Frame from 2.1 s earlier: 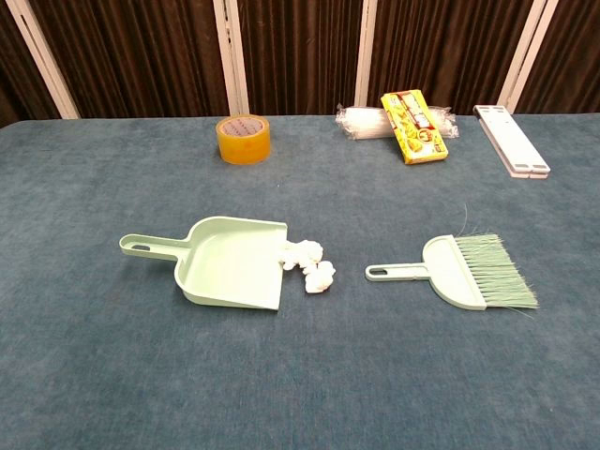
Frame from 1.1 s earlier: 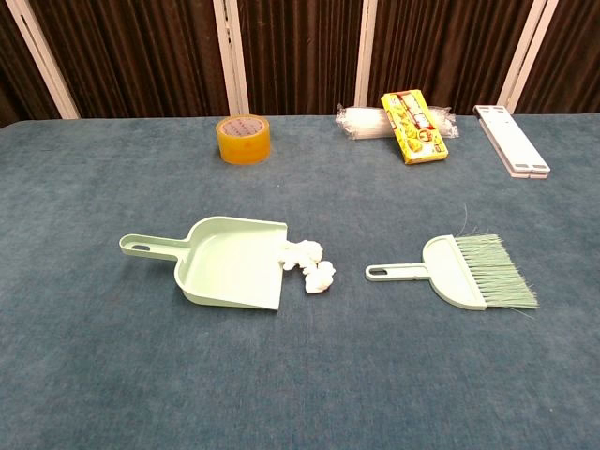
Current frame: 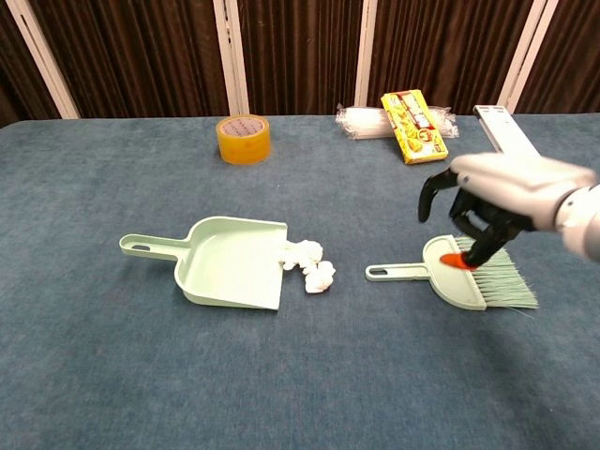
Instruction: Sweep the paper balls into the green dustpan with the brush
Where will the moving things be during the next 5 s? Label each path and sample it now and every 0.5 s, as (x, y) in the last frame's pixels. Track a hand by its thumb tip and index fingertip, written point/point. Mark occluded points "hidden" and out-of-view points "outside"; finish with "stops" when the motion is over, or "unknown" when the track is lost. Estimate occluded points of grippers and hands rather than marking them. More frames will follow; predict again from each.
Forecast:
green dustpan: (221, 261) (221, 261) (221, 261) (221, 261) (221, 261) (221, 261) (221, 261) (221, 261) (221, 261) (231, 262) (255, 262)
green hand brush: (463, 272) (463, 272) (463, 272) (465, 273) (455, 260) (437, 237) (435, 231) (437, 229) (438, 229) (438, 232) (419, 242)
white paper ball: (301, 255) (301, 255) (301, 255) (301, 255) (301, 255) (301, 255) (301, 255) (301, 255) (301, 255) (302, 254) (314, 247)
left robot hand: outside outside outside outside outside outside (55, 202)/(87, 153) (111, 234)/(135, 199) (130, 262)/(149, 233) (157, 255)/(168, 235) (179, 252)/(190, 233)
right robot hand: (442, 259)/(423, 219) (413, 289)/(400, 256) (400, 287)/(391, 261) (397, 283)/(391, 265) (398, 255)/(393, 238) (396, 210)/(392, 193) (401, 195)/(397, 179) (406, 192)/(402, 175) (411, 191)/(407, 174) (412, 195)/(410, 178) (383, 213)/(378, 195)

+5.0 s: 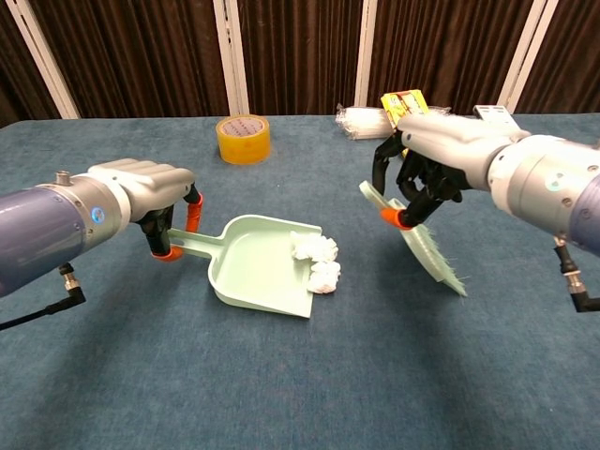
green dustpan: (255, 262) (264, 266) (268, 267) (271, 270) (274, 272) (276, 278) stops
green hand brush: (419, 242) (351, 249) (279, 245) (262, 219) (302, 182) (355, 201) (431, 169) (530, 165) (511, 225) (500, 241) (500, 241)
white paper ball: (314, 247) (306, 251) (271, 262) (255, 267) (262, 264) (265, 271) stops
white paper ball: (324, 278) (319, 282) (287, 290) (261, 293) (264, 295) (271, 301) stops
left robot hand: (179, 252)/(190, 233) (188, 256)/(199, 237) (192, 258)/(203, 239) (196, 261)/(205, 241) (197, 263)/(207, 243) (188, 280)/(217, 218) (133, 201)/(163, 131) (35, 89)/(59, 23) outside outside outside
right robot hand: (383, 213)/(378, 195) (314, 214)/(312, 195) (244, 198)/(246, 180) (232, 165)/(238, 148) (281, 130)/(286, 111) (339, 150)/(343, 131) (427, 127)/(427, 99) (529, 135)/(524, 109) (514, 186)/(513, 152) (490, 218)/(457, 134) outside

